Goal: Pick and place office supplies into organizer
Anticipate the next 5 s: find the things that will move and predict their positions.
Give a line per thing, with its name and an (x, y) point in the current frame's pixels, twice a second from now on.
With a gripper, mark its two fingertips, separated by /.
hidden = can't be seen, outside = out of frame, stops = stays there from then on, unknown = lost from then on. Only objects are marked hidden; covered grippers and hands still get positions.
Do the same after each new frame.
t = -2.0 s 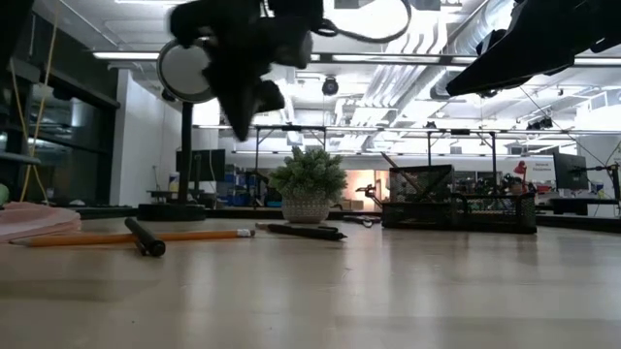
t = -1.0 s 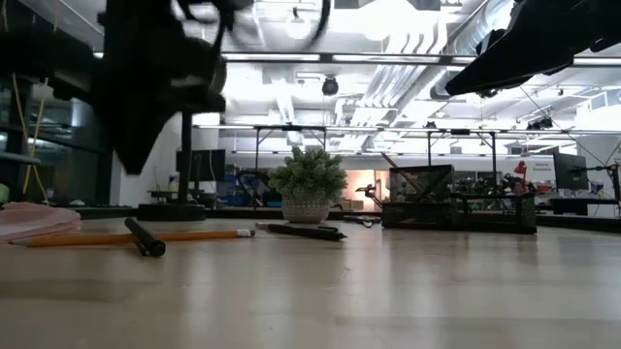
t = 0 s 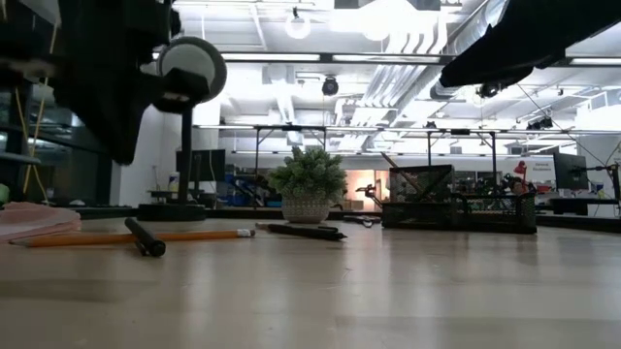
black pen: (145, 238) (145, 238) (145, 238) (145, 238) (145, 238) (145, 238) (145, 238) (145, 238) (145, 238) (159, 229) (192, 203)
robot's left gripper: (126, 163)/(126, 163) (139, 169)/(130, 169) (163, 181)/(126, 186) (148, 217)/(115, 223) (150, 225)/(118, 232) (151, 225)/(119, 232) (155, 224)/(123, 231) (153, 225)/(121, 231) (147, 236)/(114, 242) (123, 244)/(119, 245) (157, 194)/(156, 194)

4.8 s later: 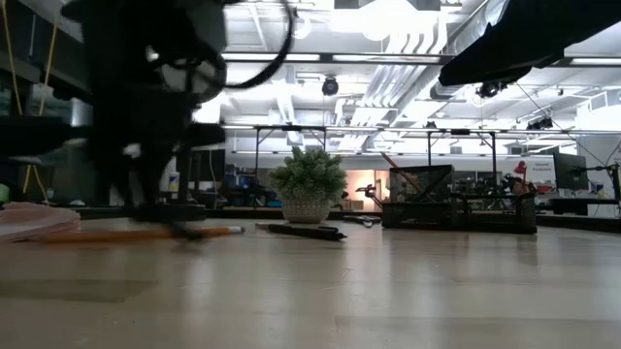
black pen: (168, 224) (228, 172) (287, 120) (342, 87) (383, 92) (391, 114) (404, 135) (403, 153) (399, 171) (398, 182) (398, 185)
robot's left gripper: (139, 223)/(137, 224) (182, 161)/(182, 161) (284, 73)/(284, 73) (316, 68)/(315, 68) (367, 69)/(367, 70) (372, 95)/(371, 96) (391, 104)/(391, 104) (392, 116)/(391, 117) (393, 122)/(388, 125) (393, 109)/(386, 115) (344, 54)/(342, 61)
robot's right gripper: (443, 74)/(438, 81) (446, 74)/(440, 81) (467, 70)/(453, 82) (487, 56)/(467, 72) (484, 51)/(465, 68) (480, 39)/(461, 56) (480, 39)/(461, 56) (482, 38)/(462, 56) (482, 38)/(462, 56) (483, 37)/(462, 55) (485, 42)/(464, 59)

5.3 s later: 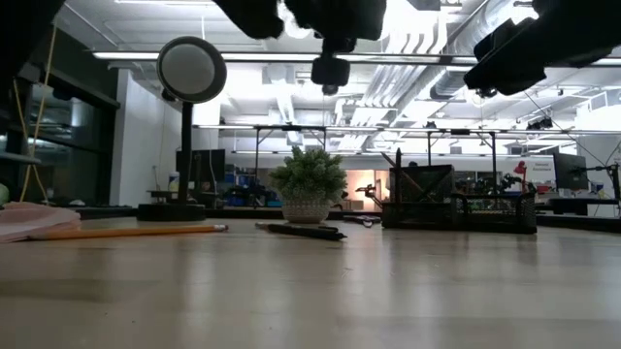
orange pencil: (127, 232) (127, 232) (127, 232) (127, 232) (127, 232) (127, 232) (127, 232) (127, 232) (127, 232) (132, 227) (145, 217)
robot's left gripper: (352, 42)/(352, 42) (311, 72)/(311, 72) (232, 123)/(232, 123) (182, 177)/(182, 177) (215, 167)/(215, 167) (216, 188)/(219, 188) (225, 212)/(233, 213) (220, 225)/(229, 228) (219, 231)/(229, 233) (217, 233)/(225, 235) (225, 233)/(225, 233)
robot's right gripper: (487, 70)/(466, 83) (466, 63)/(450, 76) (377, 96)/(375, 106) (338, 144)/(342, 150) (316, 166)/(322, 165) stops

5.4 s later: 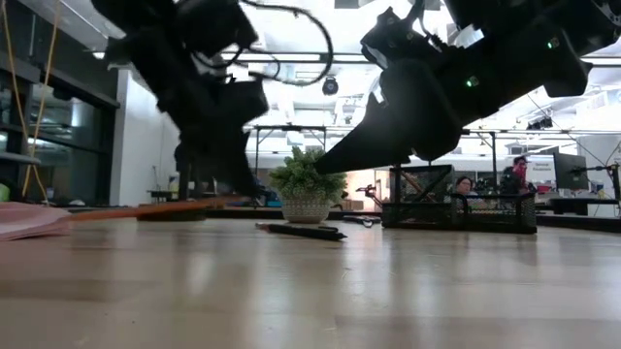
orange pencil: (155, 208) (224, 150) (292, 91) (357, 54) (394, 70) (415, 88) (413, 124) (421, 156) (432, 171) stops
robot's left gripper: (253, 196)/(253, 196) (296, 112)/(296, 112) (346, 35)/(346, 35) outside (395, 5)/(395, 5) (416, 40)/(416, 40) (416, 77)/(416, 77) (417, 88)/(420, 86) (422, 65)/(424, 60) (439, 50)/(439, 50) (352, 120)/(352, 120)
robot's right gripper: (316, 168)/(321, 167) (317, 171)/(321, 170) (405, 113)/(407, 110) (454, 79)/(457, 77) stops

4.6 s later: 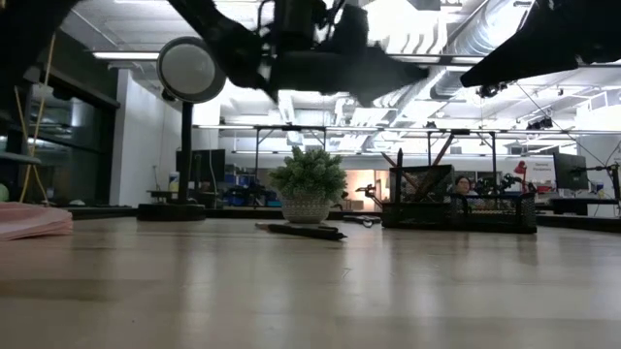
robot's left gripper: (429, 72)/(429, 72) (330, 132)/(330, 132) (270, 182)/(270, 182) (261, 183)/(260, 184) (275, 187)/(274, 188) (262, 197)/(261, 197) (258, 202)/(257, 202) (258, 203)/(257, 204) (269, 207)/(258, 211) (264, 214)/(250, 218) (265, 219)/(250, 223)
robot's right gripper: (462, 80)/(463, 79) (455, 80)/(457, 79) (449, 83)/(452, 82) stops

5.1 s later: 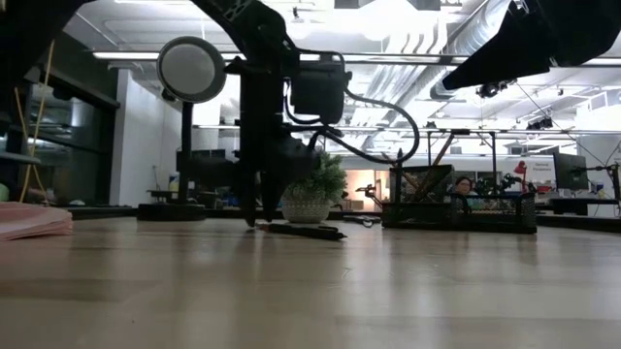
black pen: (307, 233) (306, 233) (299, 233) (293, 233) stops
robot's left gripper: (265, 222)/(250, 225) (256, 228)/(249, 229) (243, 224)/(242, 224) (264, 182)/(264, 182) (256, 185)/(255, 185) (226, 197)/(225, 197) (232, 174)/(231, 174) (235, 191)/(235, 191) (244, 183)/(243, 184) (237, 204)/(237, 204) (239, 217)/(233, 221)

